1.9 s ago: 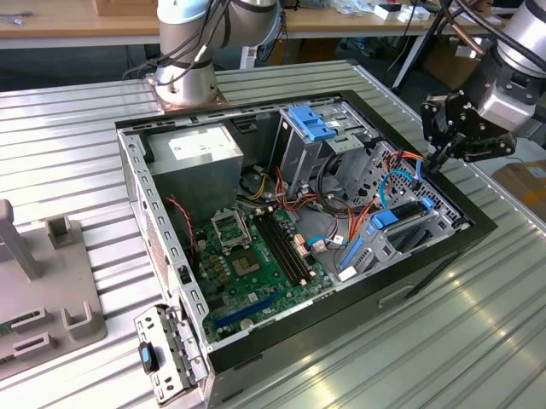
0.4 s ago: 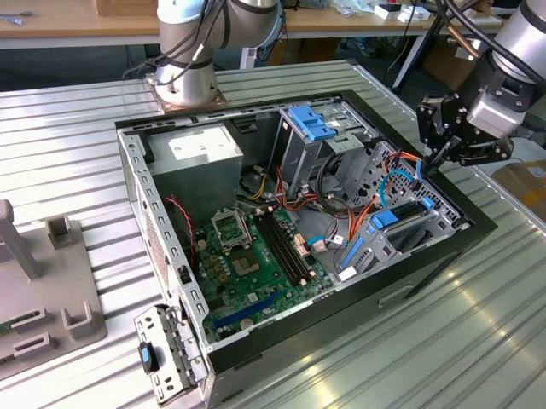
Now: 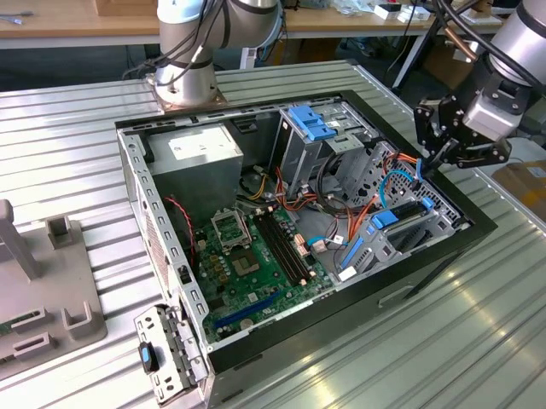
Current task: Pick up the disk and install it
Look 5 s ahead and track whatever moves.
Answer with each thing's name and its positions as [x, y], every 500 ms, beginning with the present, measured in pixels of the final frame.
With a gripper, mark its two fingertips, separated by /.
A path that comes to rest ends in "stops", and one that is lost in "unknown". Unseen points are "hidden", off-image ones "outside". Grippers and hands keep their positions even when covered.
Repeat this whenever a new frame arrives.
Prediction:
gripper: [427, 167]/[431, 170] [424, 170]/[429, 172] [424, 171]/[428, 174] [424, 172]/[428, 174] [426, 173]/[430, 175] [428, 173]/[432, 176] [428, 173]/[432, 176] [431, 171]/[434, 174] [432, 172]/[435, 175] [433, 174]/[437, 177] [435, 176]/[438, 179]

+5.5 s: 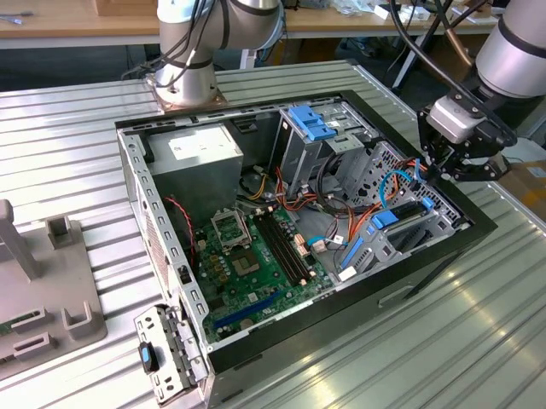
black SATA power connector: [427, 176] [424, 180] [421, 184] [417, 186] [415, 187] [414, 189] [414, 190] [414, 191] [414, 193] stops
gripper: [431, 178]/[435, 181] [428, 180]/[432, 184] [422, 186]/[425, 189] [418, 189]/[421, 193] [416, 190]/[420, 193] [415, 192]/[418, 195] [416, 192]/[420, 195] [417, 193]/[421, 196] [418, 196]/[421, 199] stops

